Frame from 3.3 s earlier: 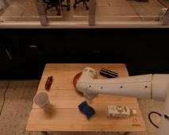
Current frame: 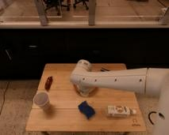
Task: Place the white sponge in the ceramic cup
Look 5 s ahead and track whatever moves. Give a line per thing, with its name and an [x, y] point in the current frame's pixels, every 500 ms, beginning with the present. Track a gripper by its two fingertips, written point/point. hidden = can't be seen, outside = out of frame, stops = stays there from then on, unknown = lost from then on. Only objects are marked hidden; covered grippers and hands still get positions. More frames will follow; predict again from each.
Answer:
robot's right gripper: [91, 86]/[84, 101] [91, 88]/[82, 103] [90, 90]/[80, 104] [89, 92]/[77, 106] [88, 96]/[75, 108] [89, 98]/[75, 110] [90, 100]/[76, 111] [91, 101]/[76, 111] [89, 103]/[76, 112] [86, 106]/[81, 109] [83, 106]/[82, 107]

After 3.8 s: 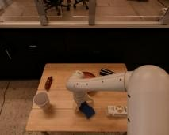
blue and white sponge: [87, 110] [87, 110] [88, 110] [89, 106] [88, 102] [86, 96] [82, 91] [76, 88] [70, 87] [63, 87] [55, 88]
robot's right gripper: [90, 102]/[76, 112] [87, 105]/[79, 111] [84, 107]/[83, 107] [83, 104]/[82, 104] [83, 99]/[82, 100] [80, 93]/[79, 94] [77, 88]/[76, 88] [70, 84]/[69, 85] [64, 84]/[63, 84] [56, 83]/[55, 84] [49, 84]/[48, 85]

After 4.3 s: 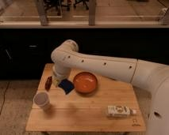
blue and white sponge: [66, 86] [58, 88] [51, 89] [45, 90] [41, 92] [39, 92] [36, 95] [36, 97] [38, 98] [40, 98] [40, 98]
robot's right gripper: [59, 83]/[58, 84] [52, 84]/[51, 84] [43, 86]/[42, 86] [36, 89]/[35, 89] [32, 90]/[31, 91] [30, 90]/[29, 91] [27, 92]/[26, 93] [26, 94]/[25, 96] [28, 95]/[28, 96] [31, 93]/[28, 98] [35, 88]/[26, 104]

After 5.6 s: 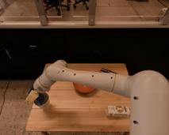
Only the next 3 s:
robot's right gripper: [35, 87]/[26, 105] [35, 87]/[26, 105] [35, 87]/[26, 104] [36, 87]/[27, 104] [37, 87]/[28, 104] [38, 87]/[28, 105] [42, 86]/[32, 102]

